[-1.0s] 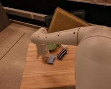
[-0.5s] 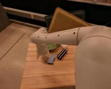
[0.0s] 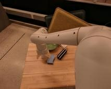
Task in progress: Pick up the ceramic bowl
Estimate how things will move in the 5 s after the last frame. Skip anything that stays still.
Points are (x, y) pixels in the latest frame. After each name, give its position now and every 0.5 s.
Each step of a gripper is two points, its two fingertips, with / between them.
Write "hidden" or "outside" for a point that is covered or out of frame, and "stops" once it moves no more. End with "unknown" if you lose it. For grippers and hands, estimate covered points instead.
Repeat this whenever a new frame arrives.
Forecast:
robot's right gripper: (39, 59)/(50, 57) (39, 59)/(50, 57) (39, 59)/(50, 57) (41, 50)/(51, 49) (42, 46)/(52, 45) (63, 38)/(72, 38) (64, 37)/(73, 37) (63, 39)/(72, 40) (57, 42)/(65, 43) (52, 45)/(60, 46) (52, 45)/(60, 46)

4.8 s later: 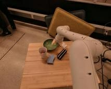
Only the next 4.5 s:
green ceramic bowl: (51, 45) (51, 45) (51, 45) (51, 45) (51, 45) (51, 45) (48, 44) (47, 44) (46, 42) (45, 38)
robot's right gripper: (52, 45)/(60, 46) (50, 46)/(58, 46) (49, 46)/(56, 46) (49, 45)/(57, 44) (51, 44)/(58, 43) (52, 46)/(60, 46) (51, 48)/(55, 48) (52, 47)/(53, 47) (53, 40)/(53, 40) (51, 36)/(52, 36)

